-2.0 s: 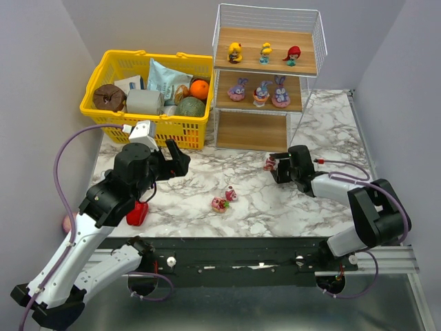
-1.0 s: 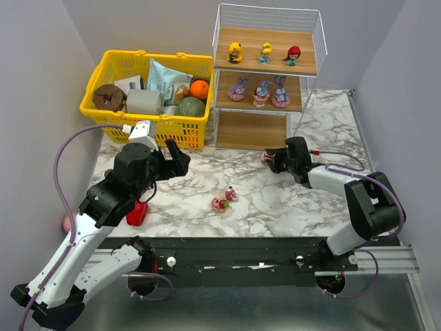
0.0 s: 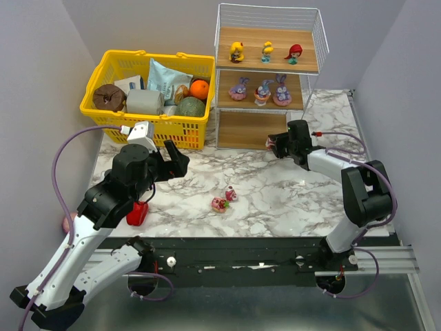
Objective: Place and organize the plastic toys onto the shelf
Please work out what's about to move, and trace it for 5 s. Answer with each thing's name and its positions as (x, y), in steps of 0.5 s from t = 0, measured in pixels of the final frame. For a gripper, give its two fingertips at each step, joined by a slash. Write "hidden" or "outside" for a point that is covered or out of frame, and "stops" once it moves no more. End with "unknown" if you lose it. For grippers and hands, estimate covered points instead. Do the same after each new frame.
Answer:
robot's left gripper: (164, 161)/(188, 158) (164, 161)/(188, 158) (164, 161)/(188, 158) (165, 161)/(189, 158) (165, 161)/(189, 158) (164, 161)/(188, 158) (164, 162)/(188, 159) (164, 165)/(187, 161) (162, 167)/(186, 164) stops
robot's right gripper: (271, 137)/(272, 146) (268, 137)/(270, 147) (268, 135)/(270, 149) (267, 133)/(268, 145) (269, 129)/(271, 146) (247, 151)/(255, 167) (232, 184)/(245, 196) (225, 188)/(237, 196) (226, 189)/(234, 195) (225, 189)/(231, 194) (224, 190)/(230, 196)

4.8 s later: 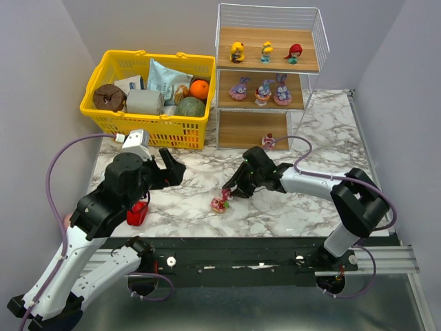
small pink and white bear toy: (227, 193) (226, 195) (237, 179) (249, 156) (250, 148) (252, 144) (252, 144) (252, 143) (251, 142) stops
robot's right gripper: (224, 188)/(231, 194) (224, 190)/(230, 195) (234, 176)/(239, 182) (250, 145)/(254, 152) (250, 144)/(253, 151) (252, 138)/(254, 146) (253, 140)/(254, 147) (252, 138)/(253, 145) (253, 136)/(253, 146) (252, 132)/(253, 143) (252, 130)/(253, 143)

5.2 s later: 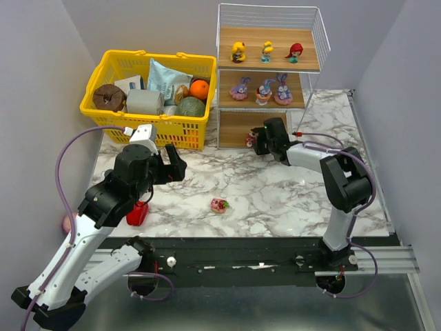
pink strawberry tart toy: (220, 205) (220, 205) (220, 205) (220, 205) (219, 205) (220, 201) (228, 161) (227, 142) stops
robot's right gripper: (253, 131)/(254, 144) (254, 131)/(255, 145) (227, 162)/(237, 174) (218, 195)/(231, 203) (219, 203)/(227, 209) (220, 200)/(225, 204) (227, 161)/(230, 167) (228, 141)/(230, 147) (228, 136)/(229, 142) (230, 139)/(231, 146) (231, 137)/(231, 145)

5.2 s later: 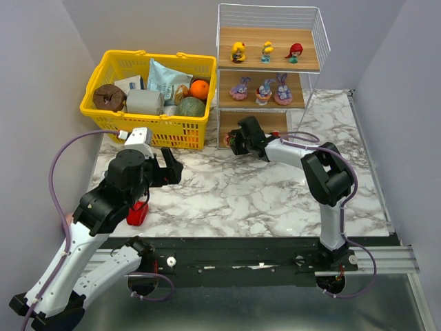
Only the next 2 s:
robot's left gripper: (157, 166)/(182, 165) (156, 165)/(181, 164) (155, 163)/(180, 163) (152, 164)/(178, 163) (150, 159)/(177, 158)
robot's right gripper: (230, 134)/(231, 146) (231, 132)/(231, 147) (235, 135)/(237, 151) (263, 159)/(275, 174) (320, 146)/(340, 154)

